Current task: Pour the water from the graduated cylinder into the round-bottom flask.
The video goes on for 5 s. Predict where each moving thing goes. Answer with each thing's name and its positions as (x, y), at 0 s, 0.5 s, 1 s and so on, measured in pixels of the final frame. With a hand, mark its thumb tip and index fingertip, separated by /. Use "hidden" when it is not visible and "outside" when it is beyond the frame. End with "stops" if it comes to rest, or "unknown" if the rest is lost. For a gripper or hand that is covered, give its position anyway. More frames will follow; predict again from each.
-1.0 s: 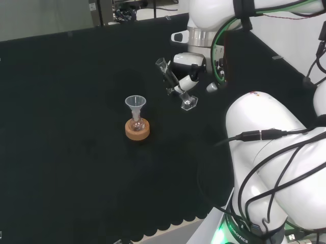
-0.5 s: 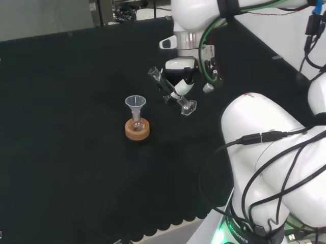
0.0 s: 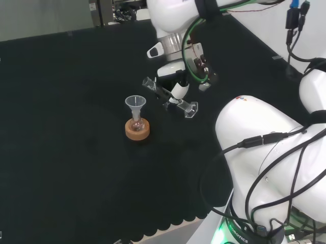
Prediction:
clear graduated cylinder: (170, 96) (170, 100) (170, 101) (170, 100) (171, 98) (170, 97) (167, 95) (168, 93) (170, 91) (172, 90) (173, 89)
white and black robot hand: (166, 106)/(159, 95) (168, 109)/(160, 100) (168, 110)/(160, 102) (169, 109)/(161, 101) (170, 107)/(161, 100) (169, 106)/(160, 99) (167, 105)/(157, 98) (167, 103)/(158, 97) (169, 101)/(159, 95) (171, 100)/(161, 94) (172, 99)/(163, 93)

